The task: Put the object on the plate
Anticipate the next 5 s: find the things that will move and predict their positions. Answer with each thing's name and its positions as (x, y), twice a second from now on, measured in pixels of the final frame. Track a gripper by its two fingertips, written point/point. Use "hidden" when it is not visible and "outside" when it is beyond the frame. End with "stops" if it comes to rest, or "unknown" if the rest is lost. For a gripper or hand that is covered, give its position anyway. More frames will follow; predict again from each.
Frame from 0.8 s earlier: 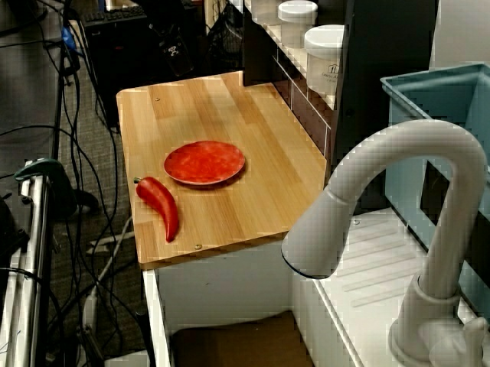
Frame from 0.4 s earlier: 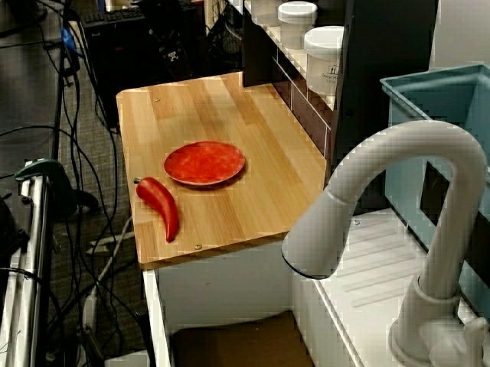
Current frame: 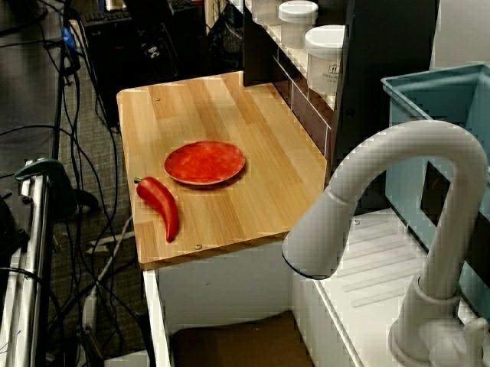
red chili pepper: (161, 204) (161, 204) (161, 204) (161, 204) (162, 204) (166, 205) (170, 205) (181, 160) (203, 121) (216, 145) (212, 154)
black robot gripper: (165, 77)/(182, 63) (153, 116)/(173, 99) (140, 148)/(169, 128) (127, 171)/(160, 148) (126, 191)/(159, 165) (141, 205)/(171, 178) (156, 219)/(184, 190) (169, 170)/(190, 149) (194, 129)/(210, 112) (209, 154)/(222, 137) (204, 161)/(217, 144)

